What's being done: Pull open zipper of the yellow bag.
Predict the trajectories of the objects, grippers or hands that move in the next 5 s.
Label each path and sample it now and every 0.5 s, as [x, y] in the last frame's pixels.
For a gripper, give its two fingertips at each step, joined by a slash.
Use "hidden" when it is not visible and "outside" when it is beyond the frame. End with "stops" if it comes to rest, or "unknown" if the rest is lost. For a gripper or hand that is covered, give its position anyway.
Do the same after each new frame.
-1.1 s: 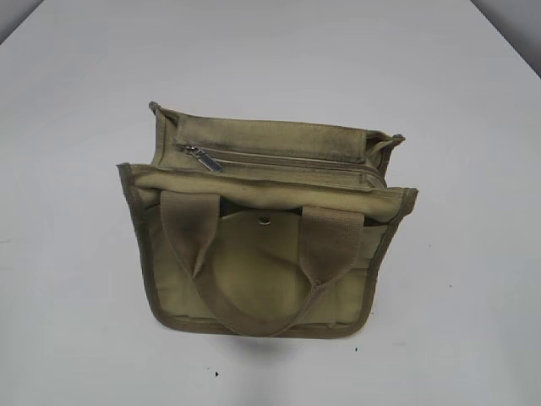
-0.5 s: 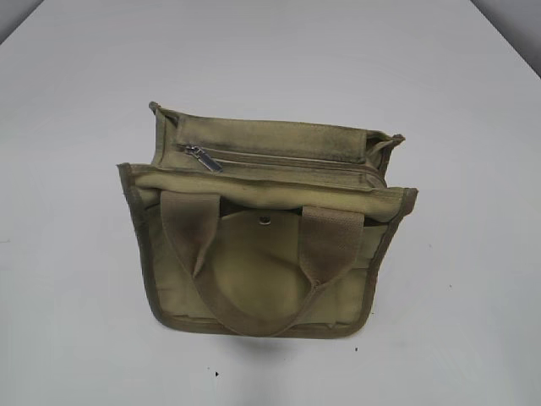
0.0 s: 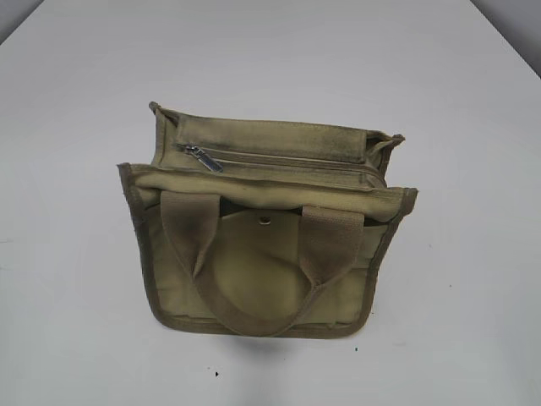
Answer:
robot's left gripper: outside outside outside [80, 125]/[97, 101] [170, 143]/[191, 125] [209, 131]/[213, 128] [216, 121]/[216, 121] [218, 125]/[219, 124] [217, 124]/[217, 124] [216, 122]/[217, 122] [219, 118]/[219, 118]
robot's right gripper: outside outside outside outside [351, 149]/[383, 112] [221, 141]/[248, 103] [203, 166]/[225, 127] [210, 130]/[232, 99] [209, 166]/[229, 138] [229, 160]/[229, 160] [312, 156]/[313, 156]

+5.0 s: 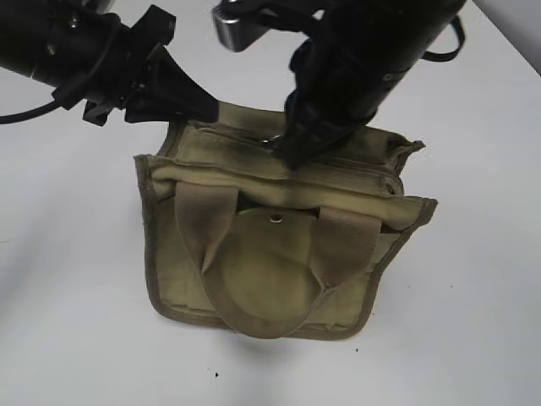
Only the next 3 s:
robot's left gripper: [219, 118]/[219, 118] [218, 118]/[219, 118] [159, 86]/[181, 78] outside outside stops
robot's right gripper: [312, 156]/[313, 156] [440, 153]/[440, 153] [441, 142]/[472, 131] outside outside stops

